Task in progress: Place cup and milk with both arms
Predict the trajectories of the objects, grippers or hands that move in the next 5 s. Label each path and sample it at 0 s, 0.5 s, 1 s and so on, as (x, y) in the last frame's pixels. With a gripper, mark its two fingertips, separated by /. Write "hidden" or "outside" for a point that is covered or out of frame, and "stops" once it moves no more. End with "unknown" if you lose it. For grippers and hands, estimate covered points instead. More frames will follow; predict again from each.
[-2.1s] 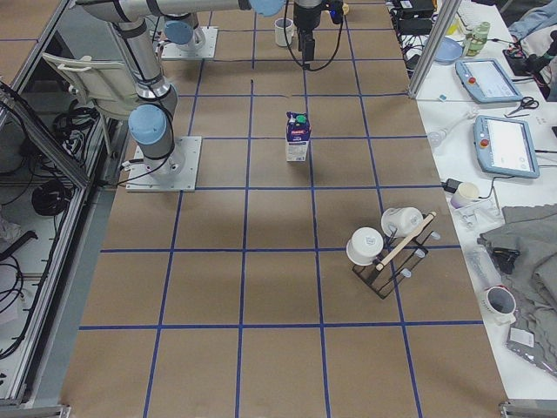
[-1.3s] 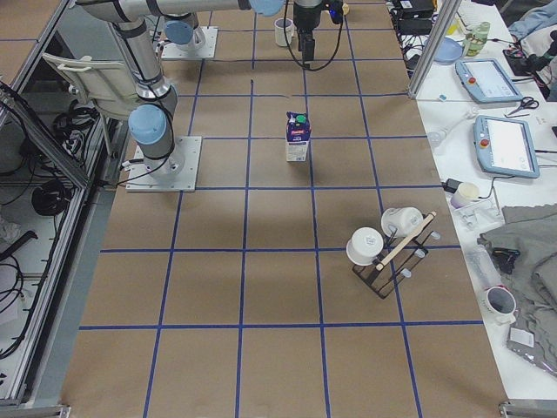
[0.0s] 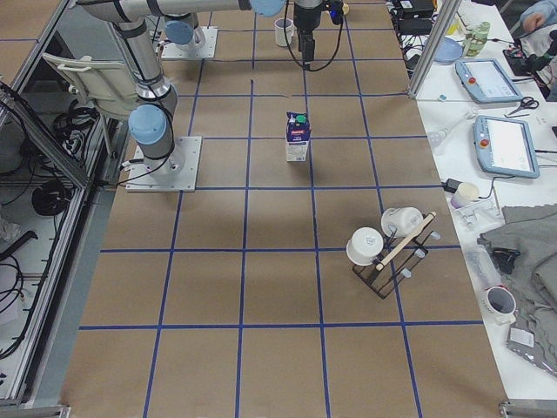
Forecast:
robot's left gripper: outside outside outside outside (288, 1)/(295, 9) (284, 12)/(291, 21) (282, 18)/(289, 26) (284, 18)/(289, 25) (282, 14)/(290, 23) (280, 8)/(287, 18) (276, 11)/(284, 21)

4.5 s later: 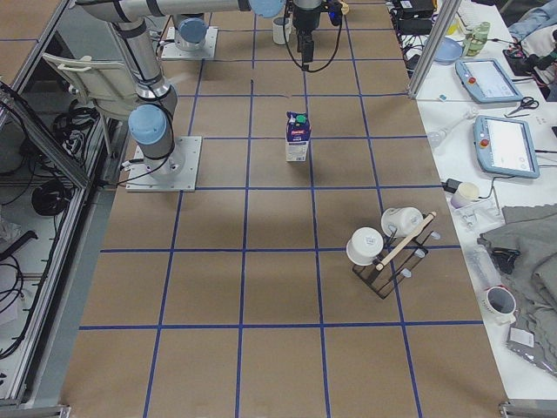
white cup: (282, 30) (282, 30) (282, 30) (284, 30) (302, 31) (321, 32) (335, 40) (340, 61) (345, 77) hidden hidden
blue and white milk carton: (298, 137) (298, 137) (298, 137) (298, 137) (298, 137) (298, 137) (299, 136) (301, 135) (307, 132) (328, 117) (341, 104)
robot's left gripper: (280, 8)/(287, 18) (277, 11)/(284, 21) (277, 17)/(282, 24) (281, 21)/(281, 22) (299, 14)/(299, 15) (319, 18)/(320, 18) (328, 38)/(329, 39) (334, 58)/(335, 58) (335, 72)/(336, 72) (332, 73)/(338, 75) (328, 57)/(344, 63)
robot's right gripper: (301, 53)/(305, 70) (301, 53)/(305, 70) (301, 53)/(305, 70) (301, 54)/(305, 71) (304, 72)/(307, 89) (304, 101)/(308, 118) (299, 116)/(302, 133) (299, 122)/(300, 131) (306, 113)/(308, 121) (326, 98)/(327, 105) (350, 84)/(351, 91)

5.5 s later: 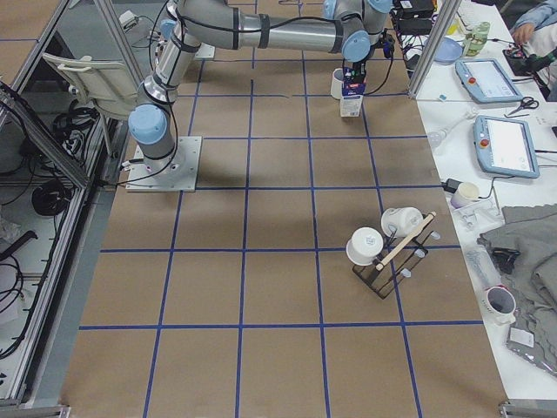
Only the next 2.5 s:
robot's left gripper: (330, 24)/(343, 33) outside/(338, 4) outside outside outside outside
robot's right gripper: (353, 77)/(354, 84) (349, 74)/(350, 81) (348, 69)/(350, 82) (343, 45)/(346, 61) (315, 43)/(319, 60) (302, 45)/(305, 62)

